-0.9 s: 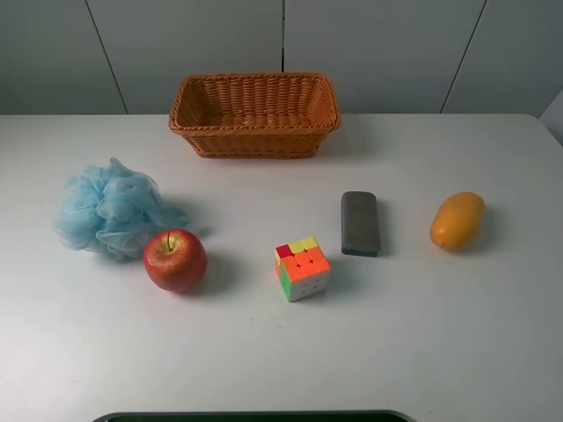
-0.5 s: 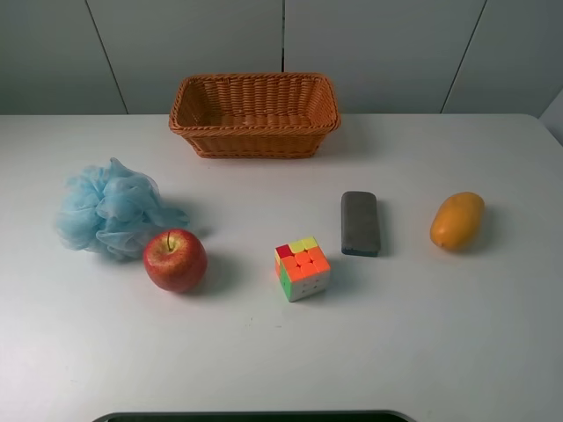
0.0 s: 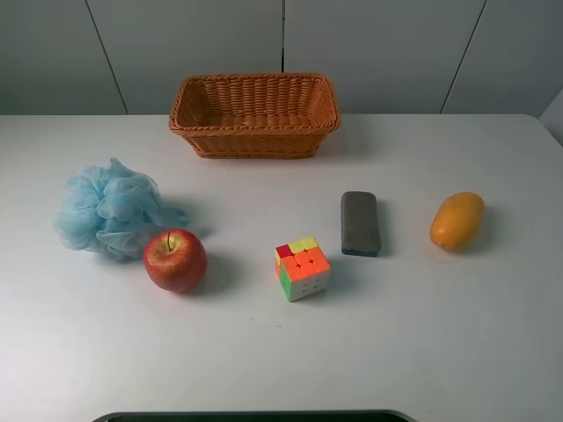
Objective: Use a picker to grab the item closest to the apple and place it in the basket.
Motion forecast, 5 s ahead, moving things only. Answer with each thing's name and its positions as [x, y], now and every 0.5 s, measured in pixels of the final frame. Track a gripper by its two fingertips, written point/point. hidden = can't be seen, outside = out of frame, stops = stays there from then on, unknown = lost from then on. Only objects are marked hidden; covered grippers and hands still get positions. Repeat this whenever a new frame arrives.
blue mesh bath sponge: [115, 211] [115, 211] [115, 211] [115, 211] [118, 221] [115, 225] [112, 215] [96, 174] [96, 111] [184, 88] [242, 84]
black robot gripper: outside outside [0, 163]/[3, 163] [56, 190]/[116, 190] [93, 218]/[147, 220] [116, 226]/[143, 228] [112, 215]/[140, 216] [97, 171]/[126, 173] [95, 103]/[125, 105] [181, 80]/[204, 80] [236, 75]/[256, 75]

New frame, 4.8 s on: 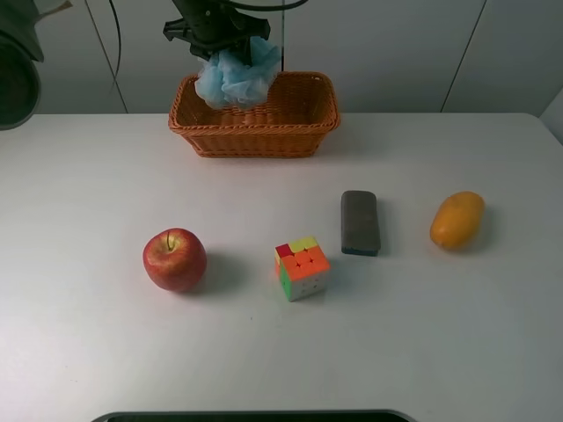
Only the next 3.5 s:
blue mesh bath sponge: [238, 75] [249, 97] [253, 103] stops
black robot gripper: [232, 66]/[251, 66] [242, 88]/[264, 89] [230, 88]/[268, 89] outside outside outside outside outside

